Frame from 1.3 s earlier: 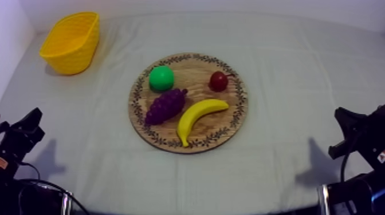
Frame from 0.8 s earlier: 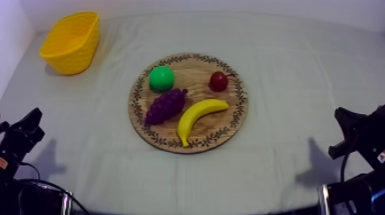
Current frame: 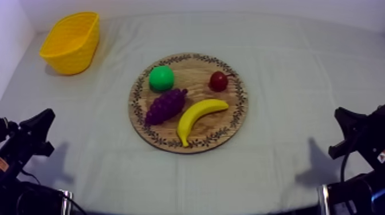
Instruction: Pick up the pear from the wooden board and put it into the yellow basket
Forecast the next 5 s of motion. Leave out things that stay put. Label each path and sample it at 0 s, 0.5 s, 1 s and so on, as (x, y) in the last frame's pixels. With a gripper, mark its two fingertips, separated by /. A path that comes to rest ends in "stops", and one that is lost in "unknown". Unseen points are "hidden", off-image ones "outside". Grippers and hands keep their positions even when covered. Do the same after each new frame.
robot's left gripper: (54, 113)/(54, 113) (63, 110)/(63, 110) (68, 95)/(68, 95) (91, 68)/(91, 68) (130, 49)/(130, 49) (139, 49)/(153, 49) (129, 51)/(167, 52) (134, 62)/(172, 65) (145, 74)/(179, 77) (147, 81)/(178, 83) (150, 83)/(175, 85)

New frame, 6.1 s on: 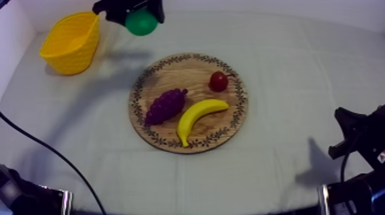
green toy pear: (141, 21) (94, 13) (52, 11) (49, 22) (60, 38) (71, 54) stops
robot's left gripper: (130, 30)/(160, 29) (88, 25)/(114, 20) (46, 20)/(68, 13) (41, 30)/(63, 22) (52, 40)/(72, 33) (53, 43)/(79, 35) (52, 40)/(79, 32) (49, 29)/(69, 23) (39, 26)/(49, 22) (26, 34)/(27, 34) (22, 54)/(22, 54)

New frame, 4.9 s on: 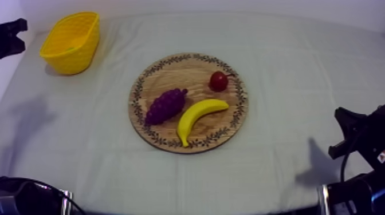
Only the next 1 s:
robot's left gripper: (22, 50)/(22, 50) (24, 77)/(24, 77) (38, 117)/(38, 117)

